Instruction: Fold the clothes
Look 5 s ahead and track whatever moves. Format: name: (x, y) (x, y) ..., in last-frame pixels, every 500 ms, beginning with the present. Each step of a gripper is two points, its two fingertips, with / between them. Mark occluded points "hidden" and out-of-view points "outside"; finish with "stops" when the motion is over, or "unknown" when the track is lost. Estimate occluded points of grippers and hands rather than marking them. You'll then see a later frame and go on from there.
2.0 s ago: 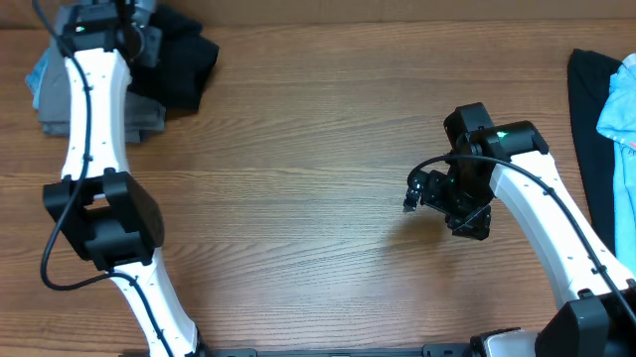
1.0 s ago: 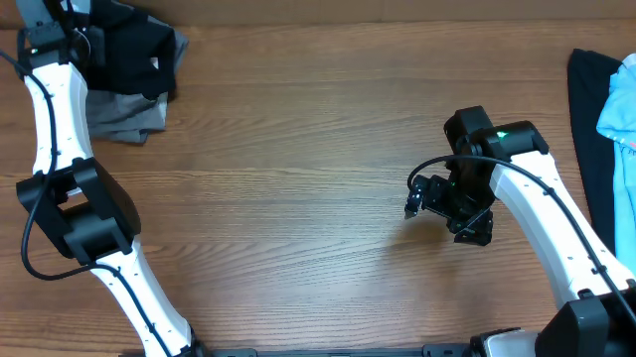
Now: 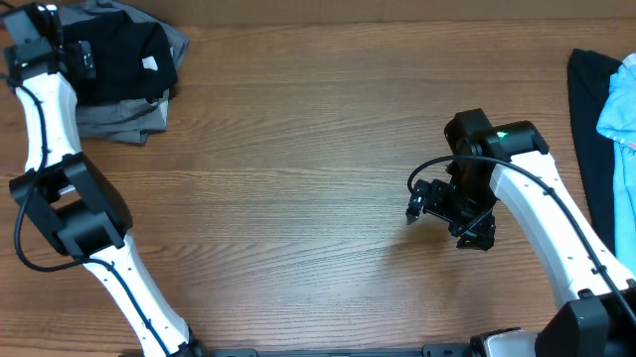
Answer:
robot's left gripper: (33, 61)/(76, 55) (97, 36)/(97, 36) (121, 60)/(126, 58) (68, 15)/(70, 14) (63, 81)/(86, 70) (37, 46)/(81, 22) (54, 17)/outside (86, 153)/(147, 137) (160, 244)/(213, 237) (178, 258)/(223, 245) (153, 266)/(203, 246)
robot's right gripper: (409, 225)/(458, 246) (409, 224)/(458, 245) (409, 224)/(458, 245) (409, 224)/(458, 245) (409, 223)/(457, 244) (407, 212)/(455, 233) (444, 221)/(495, 238) (489, 275)/(536, 283) (484, 250)/(529, 265) (483, 258)/(528, 274) (484, 259)/(529, 276)

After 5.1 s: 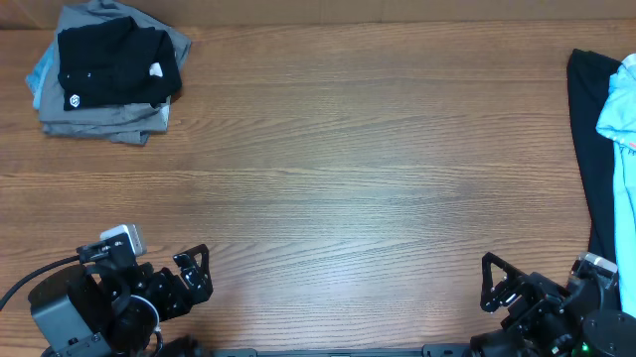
robot's left gripper: (150, 267)/(200, 246) (147, 269)/(197, 247) (147, 269)/(197, 247) (147, 269)/(197, 247) (147, 269)/(197, 247) (141, 270)/(193, 247) (180, 204)/(234, 213) (172, 209)/(222, 207) (158, 213)/(210, 207) stops
robot's right gripper: (485, 257)/(531, 275) (471, 201)/(519, 206) (462, 199)/(509, 197) (462, 201)/(511, 202) stops

